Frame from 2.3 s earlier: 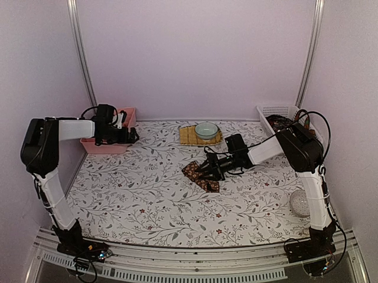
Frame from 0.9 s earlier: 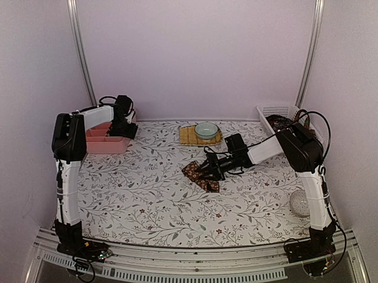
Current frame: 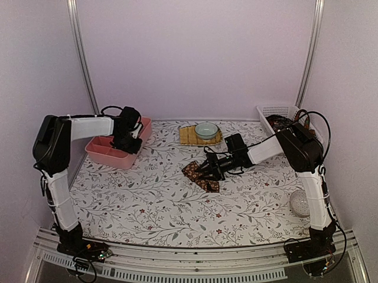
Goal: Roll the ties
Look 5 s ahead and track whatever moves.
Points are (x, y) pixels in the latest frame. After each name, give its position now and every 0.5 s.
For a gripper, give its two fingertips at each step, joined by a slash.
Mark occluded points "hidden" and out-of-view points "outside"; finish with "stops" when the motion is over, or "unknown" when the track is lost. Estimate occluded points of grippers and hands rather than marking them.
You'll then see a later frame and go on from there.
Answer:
pink divided organizer box: (119, 143) (126, 152) (132, 153) (131, 150) (124, 144) (120, 142) stops
robot's left gripper: (134, 151)/(135, 151) (140, 168)/(141, 168) (137, 169)/(139, 170) (120, 157)/(128, 173) (96, 145)/(108, 160) (140, 129)/(157, 143) (181, 154)/(191, 161) (189, 166)/(195, 170) (191, 172)/(194, 173) stops
robot's right gripper: (196, 172)/(199, 179) (196, 172)/(200, 179) (196, 173)/(199, 179) (196, 173)/(199, 179) (196, 173)/(199, 179) (196, 173)/(199, 179) (195, 173)/(199, 179) (195, 172)/(198, 178) (194, 173)/(198, 178) (195, 172)/(199, 178) (198, 166)/(204, 173)

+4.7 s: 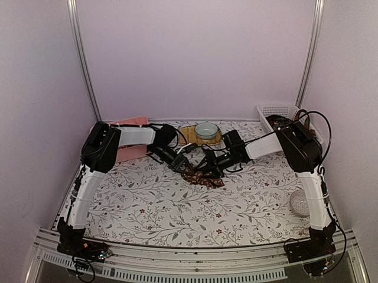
brown floral tie: (201, 177) (202, 177) (198, 169) (197, 166) (195, 165) (193, 165) (191, 165) (191, 165) (190, 166) (190, 166) (171, 145)
robot's left gripper: (192, 175)/(194, 175) (192, 173)/(195, 173) (189, 166)/(193, 167) (187, 160)/(192, 163) (186, 161)/(190, 163) (184, 163)/(188, 163) (185, 165)/(189, 164) (187, 166)/(190, 165) (187, 167)/(191, 166) (188, 169)/(189, 168) (169, 140)/(171, 139)
robot's right gripper: (195, 171)/(200, 177) (201, 164)/(208, 169) (207, 175)/(213, 172) (209, 180)/(215, 172) (201, 174)/(206, 160) (197, 176)/(200, 164) (195, 176)/(196, 171) (192, 175)/(194, 170) (191, 175)/(193, 170) (192, 176)/(194, 170) (203, 180)/(207, 172)

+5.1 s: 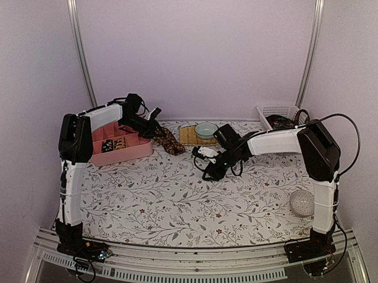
pink divided organizer box: (120, 142) (120, 142) (120, 142) (120, 142) (124, 145) (134, 153) (138, 156) stops
brown floral tie: (168, 141) (144, 130) (141, 136) (144, 136) (143, 147) (152, 162) (155, 166) stops
rolled black patterned tie: (108, 146) (108, 146) (108, 146) (108, 146) (110, 148) (117, 155) (120, 157) stops
rolled tan patterned tie: (120, 143) (120, 143) (120, 143) (120, 143) (122, 148) (130, 157) (132, 160) stops
robot's left gripper: (163, 137)/(165, 136) (137, 126)/(139, 124) (135, 141)/(138, 139) (138, 137)/(142, 136) (144, 146)/(148, 146) (153, 174)/(157, 175) (149, 163)/(163, 167) (150, 151)/(164, 155) (122, 134)/(142, 136) (92, 141)/(112, 143) (90, 147)/(110, 149)
robot's right gripper: (203, 179)/(208, 171) (203, 177)/(208, 169) (203, 177)/(208, 170) (202, 178)/(206, 171) (201, 179)/(205, 172) (200, 175)/(205, 168) (200, 175)/(206, 167) (200, 175)/(206, 167) (216, 153)/(230, 142) (264, 143)/(282, 139) (277, 159)/(295, 157)

